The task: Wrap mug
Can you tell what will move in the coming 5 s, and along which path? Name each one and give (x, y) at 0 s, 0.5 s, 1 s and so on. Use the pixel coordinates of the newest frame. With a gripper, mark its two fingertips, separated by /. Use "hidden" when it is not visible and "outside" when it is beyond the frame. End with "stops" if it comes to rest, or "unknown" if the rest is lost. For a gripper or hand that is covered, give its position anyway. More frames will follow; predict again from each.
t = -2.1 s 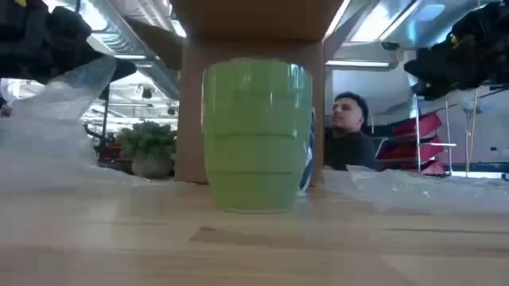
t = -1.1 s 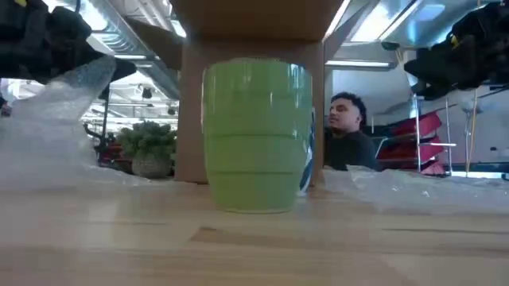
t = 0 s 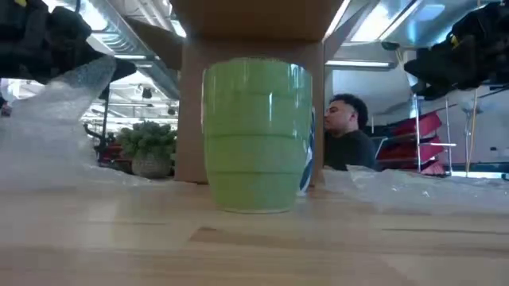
bubble wrap sheet: (41, 139) (42, 141) (44, 143) (44, 143) (44, 143) (43, 144) (40, 143) (49, 127) (56, 119) (62, 117) (69, 116)
left gripper: (136, 68)/(111, 83) (136, 50)/(106, 71) (137, 31)/(101, 60) (118, 40)/(87, 50) (86, 78)/(77, 78) (70, 99)/(47, 105) (68, 103)/(52, 102) (86, 63)/(77, 63) (89, 48)/(82, 48) (99, 45)/(91, 45) (108, 44)/(101, 44)
right gripper: (404, 67)/(412, 89) (404, 67)/(412, 89) (404, 67)/(412, 89) (404, 67)/(412, 89) (404, 67)/(412, 89) (404, 67)/(412, 89) (404, 67)/(412, 89) (404, 67)/(412, 89) (403, 58)/(412, 89) (413, 22)/(422, 62) (380, 7)/(386, 37)

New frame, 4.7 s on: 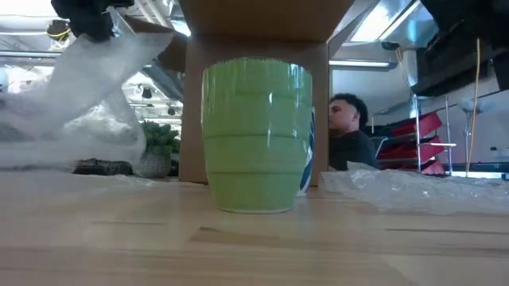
bubble wrap sheet: (67, 116) (70, 116) (72, 114) (74, 112) (74, 108) (75, 103) (80, 103) (84, 105) (83, 108) (80, 114) (73, 133)
cardboard box: (256, 95) (256, 95) (234, 93) (223, 93) (229, 94) (232, 95) stops
left gripper: (104, 43)/(96, 43) (111, 45)/(103, 45) (109, 36)/(101, 36) (107, 29)/(99, 29) (101, 19)/(93, 19) (92, 8)/(84, 8) outside outside outside outside (82, 46)/(71, 45)
right gripper: (420, 2)/(429, 44) (354, 11)/(357, 33) (307, 43)/(314, 53) (277, 59)/(292, 77) (276, 47)/(295, 73) (263, 34)/(273, 40) (223, 29)/(231, 37) (201, 27)/(208, 37) (203, 32)/(211, 41) (206, 34)/(213, 43) (201, 35)/(211, 44)

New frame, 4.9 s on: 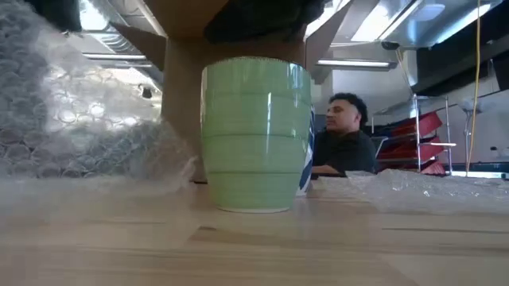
green mug: (257, 133) (257, 133) (257, 133) (273, 133) (304, 135) (343, 138) (357, 139) stops
bubble wrap sheet: (73, 131) (74, 139) (75, 148) (78, 156) (79, 161) (80, 161) (79, 157) (68, 147) (70, 107) (127, 99) (139, 91)
left gripper: (78, 38)/(68, 37) (97, 79)/(87, 78) (116, 120)/(106, 120) (108, 136)/(99, 136) (91, 143)/(82, 143) (78, 145)/(68, 145) (64, 135)/(54, 135) (28, 111)/(18, 111) outside outside outside
right gripper: (204, 33)/(212, 42) (186, 46)/(206, 54) (167, 59)/(201, 66) (137, 106)/(177, 97) (149, 150)/(175, 137) (165, 140)/(178, 135) (119, 112)/(143, 105) (119, 139)/(134, 133) (169, 138)/(175, 135) (203, 36)/(213, 36) outside

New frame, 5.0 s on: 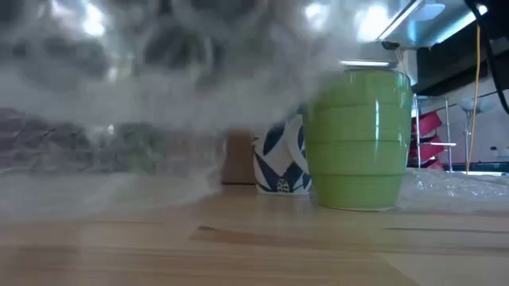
green mug: (357, 139) (357, 139) (357, 139) (357, 139) (357, 139) (357, 139) (352, 138) (338, 135) (294, 102) (205, 22) (36, 79)
bubble wrap sheet: (139, 91) (127, 93) (115, 95) (105, 97) stops
right gripper: outside outside outside outside outside outside (329, 74)/(345, 62) (322, 120)/(366, 95) (283, 116)/(338, 87) (195, 36)/(237, 16) (28, 83)/(68, 64)

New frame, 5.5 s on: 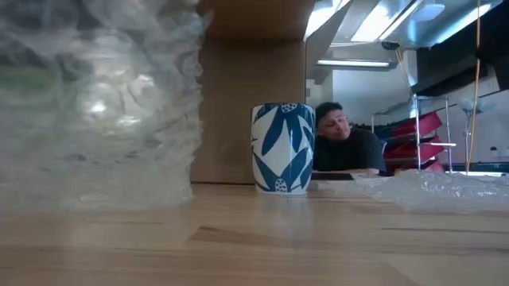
bubble wrap sheet: (94, 98) (97, 98) (97, 98) (97, 98) (96, 98) (95, 98) (97, 98) (91, 100) (87, 104) (84, 111) (82, 119)
right gripper: (16, 99)/(56, 83) (16, 79)/(60, 68) outside outside outside outside outside outside (136, 34)/(149, 33) (146, 47)/(154, 46) (157, 67)/(166, 67)

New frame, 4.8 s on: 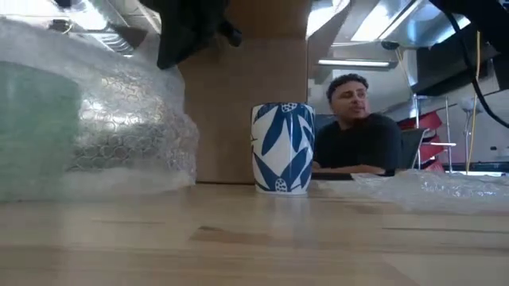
green mug: (25, 130) (25, 130) (25, 128) (25, 125) (37, 118) (56, 109) (64, 107) (68, 107) (68, 107) (80, 107) (77, 109)
bubble wrap sheet: (83, 117) (80, 123) (83, 122) (88, 116) (107, 107) (150, 101) (179, 110) (167, 115) (139, 118) stops
left gripper: outside (40, 79)/(24, 79) (44, 75)/(28, 74) (51, 67)/(35, 65) (73, 44)/(56, 40) outside outside outside outside outside outside
right gripper: (160, 68)/(168, 67) (153, 65)/(164, 66) (175, 62)/(187, 64) (217, 59)/(226, 61) (250, 75)/(259, 79) (287, 55)/(298, 56) (294, 44)/(310, 44) (223, 52)/(247, 52) (171, 56)/(211, 52) (178, 59)/(207, 55) (175, 60)/(203, 56)

